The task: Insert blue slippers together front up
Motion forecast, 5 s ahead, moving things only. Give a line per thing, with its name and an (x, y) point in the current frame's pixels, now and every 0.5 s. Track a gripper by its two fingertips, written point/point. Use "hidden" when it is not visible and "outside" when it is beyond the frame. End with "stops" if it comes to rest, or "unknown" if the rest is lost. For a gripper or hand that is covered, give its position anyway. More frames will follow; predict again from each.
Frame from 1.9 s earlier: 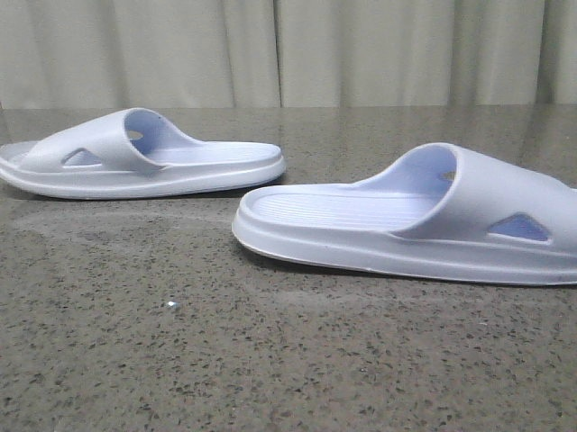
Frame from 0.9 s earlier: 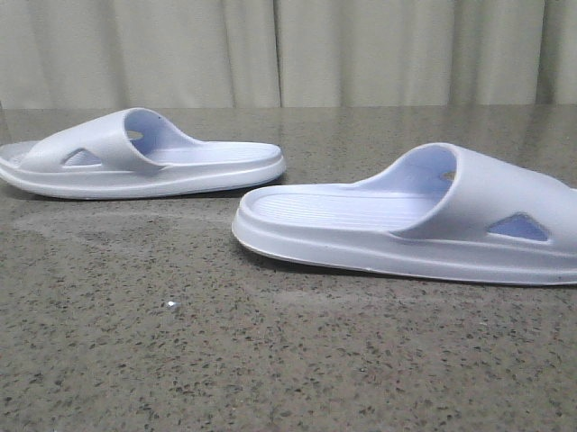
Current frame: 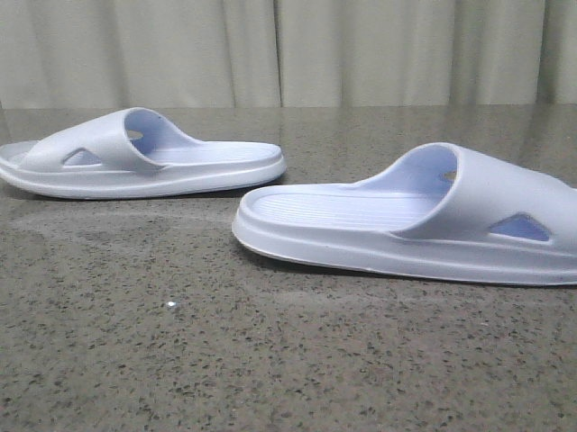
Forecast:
light blue slipper: (139, 160) (139, 160) (139, 160) (139, 160) (139, 160) (139, 160) (139, 160) (139, 160) (139, 152) (121, 116) (106, 85)
light blue slipper: (430, 221) (430, 221) (430, 221) (428, 222) (423, 223) (414, 224) (414, 222) (414, 222) (414, 217) (413, 187) (408, 145)
left gripper: outside outside outside outside outside outside outside (23, 116)/(0, 174) (31, 134)/(4, 162) outside outside

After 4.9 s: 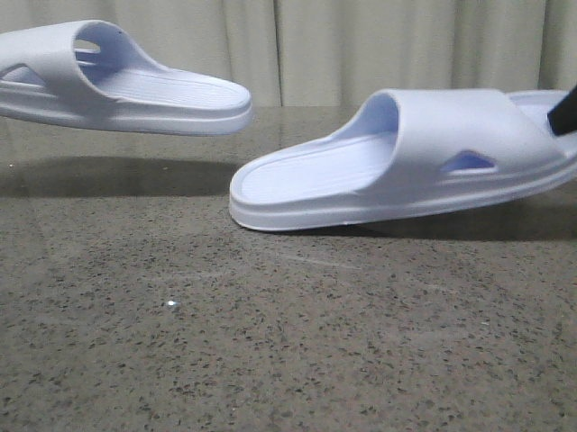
light blue slipper: (106, 85) (103, 82) (105, 68) (109, 72) (106, 94) (117, 87) (162, 109) (203, 162) (211, 170) stops
light blue slipper: (413, 162) (387, 61) (337, 26) (276, 51) (233, 81) (230, 74) (284, 86) (326, 130) stops
left gripper: outside outside outside outside outside outside (31, 43)/(18, 64) (76, 97)/(51, 124) (76, 35)/(44, 78) outside outside
right gripper: (551, 124)/(575, 158) outside outside (400, 41)/(426, 55) (337, 78)/(361, 90) (326, 72)/(347, 91) (378, 43)/(392, 75) (420, 38)/(432, 65) (429, 43)/(441, 69) outside outside

